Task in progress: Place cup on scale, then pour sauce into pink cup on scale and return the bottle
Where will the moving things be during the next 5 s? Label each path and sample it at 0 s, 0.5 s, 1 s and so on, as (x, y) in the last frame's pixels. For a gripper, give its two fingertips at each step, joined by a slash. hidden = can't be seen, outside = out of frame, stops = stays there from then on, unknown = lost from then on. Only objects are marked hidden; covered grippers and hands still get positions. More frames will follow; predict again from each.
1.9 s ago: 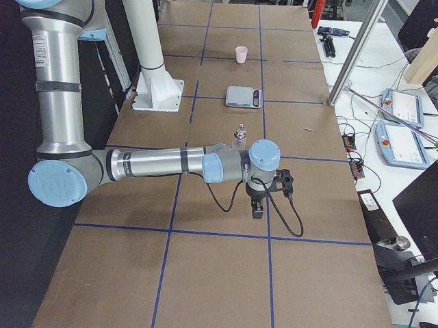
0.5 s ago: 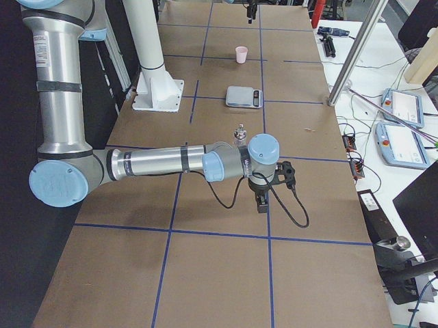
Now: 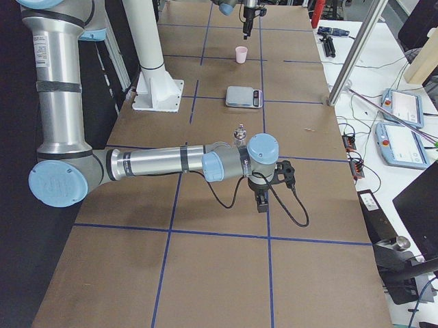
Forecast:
pink cup: (241, 55) (241, 55) (241, 55) (240, 55) (240, 56) (241, 64) (242, 73) (244, 84) stops
robot's left gripper: (249, 39)/(245, 42) (246, 43)/(244, 46) (245, 47)/(242, 49) (243, 50)/(241, 52) (244, 50)/(243, 50) (246, 51)/(246, 51) (244, 72)/(244, 72) (245, 82)/(245, 82) (245, 82)/(245, 82) (244, 78)/(244, 83) (246, 63)/(245, 68)
robot's right gripper: (256, 186)/(261, 208) (256, 186)/(261, 208) (256, 186)/(261, 208) (256, 186)/(260, 209) (256, 186)/(260, 209) (256, 186)/(260, 208) (256, 186)/(260, 208) (256, 186)/(260, 208) (256, 186)/(260, 208) (256, 186)/(260, 208) (258, 175)/(263, 196)

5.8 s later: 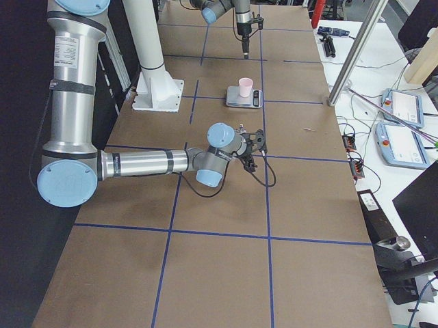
robot's left gripper: (248, 54)/(247, 60) (248, 54)/(247, 60) (248, 54)/(247, 60) (248, 54)/(247, 60) (248, 54)/(247, 60) (248, 53)/(247, 59) (249, 52)/(249, 58) (257, 44)/(256, 50) (263, 36)/(261, 43) stops
robot's right gripper: (251, 147)/(255, 166) (231, 145)/(234, 164) (221, 140)/(226, 158) (220, 138)/(226, 154) (223, 142)/(228, 157) (224, 141)/(228, 156) (226, 140)/(230, 155) (230, 137)/(233, 151) (232, 137)/(234, 151) stops

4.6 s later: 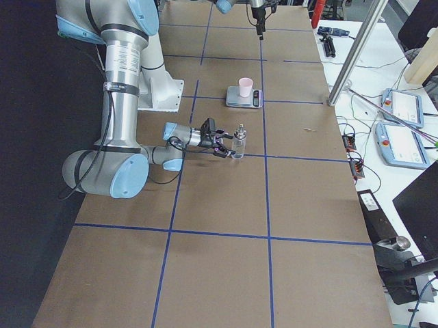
clear glass sauce bottle: (239, 143) (239, 143) (239, 143) (239, 143) (239, 143) (239, 143) (239, 143) (239, 142) (244, 128) (249, 114) (251, 104)
robot's right gripper: (234, 138)/(236, 153) (235, 138)/(237, 152) (235, 138)/(237, 151) (237, 138)/(238, 152) (239, 138)/(241, 152) (241, 140)/(243, 153) (241, 142)/(243, 155) (243, 143)/(244, 152) (247, 133)/(248, 143) (252, 118)/(254, 126) (254, 102)/(256, 109)

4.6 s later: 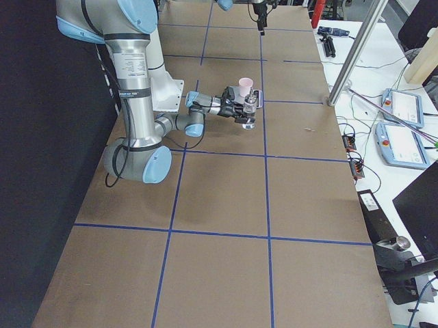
clear glass sauce bottle: (250, 111) (252, 102) (254, 94) (254, 88) (254, 88) (254, 90) (253, 92) (252, 94) stops
robot's left gripper: (266, 29)/(264, 37) (267, 27)/(264, 35) (267, 27)/(264, 35) (267, 26)/(264, 34) (269, 21)/(266, 29) (269, 14)/(265, 22) (269, 8)/(264, 16) (266, 4)/(260, 12) (262, 5)/(256, 11) stops
robot's right gripper: (253, 114)/(255, 121) (255, 100)/(257, 107) (256, 96)/(259, 102) (256, 93)/(259, 99) (255, 95)/(258, 100) (256, 99)/(259, 100) (256, 99)/(260, 97) (255, 104)/(258, 100) stops

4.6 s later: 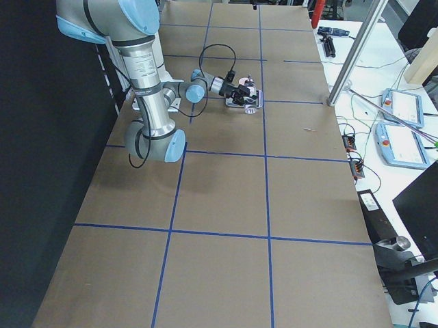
robot's right gripper: (253, 105)/(257, 99) (254, 105)/(257, 98) (254, 105)/(257, 97) (254, 105)/(258, 95) (255, 104)/(258, 94) (255, 103)/(258, 93) (256, 102)/(259, 91) (256, 101)/(259, 90) (255, 101)/(258, 94) (252, 103)/(254, 98) (251, 105)/(253, 106)

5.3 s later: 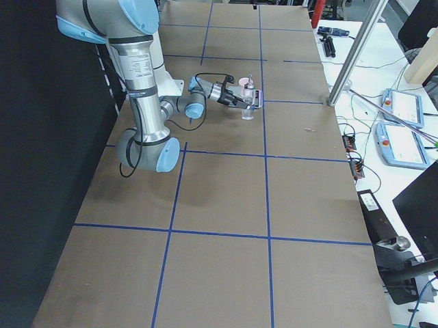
clear glass sauce bottle: (248, 100) (247, 113) (245, 126) (244, 133) (244, 136) stops
robot's right gripper: (252, 107)/(255, 109) (251, 120)/(252, 126) (249, 130)/(250, 138) (248, 139)/(249, 148) (248, 139)/(249, 148) (248, 137)/(249, 148) (246, 135)/(247, 148) (238, 132)/(240, 145) (228, 138)/(230, 151) (218, 150)/(222, 164) (230, 170)/(235, 187)

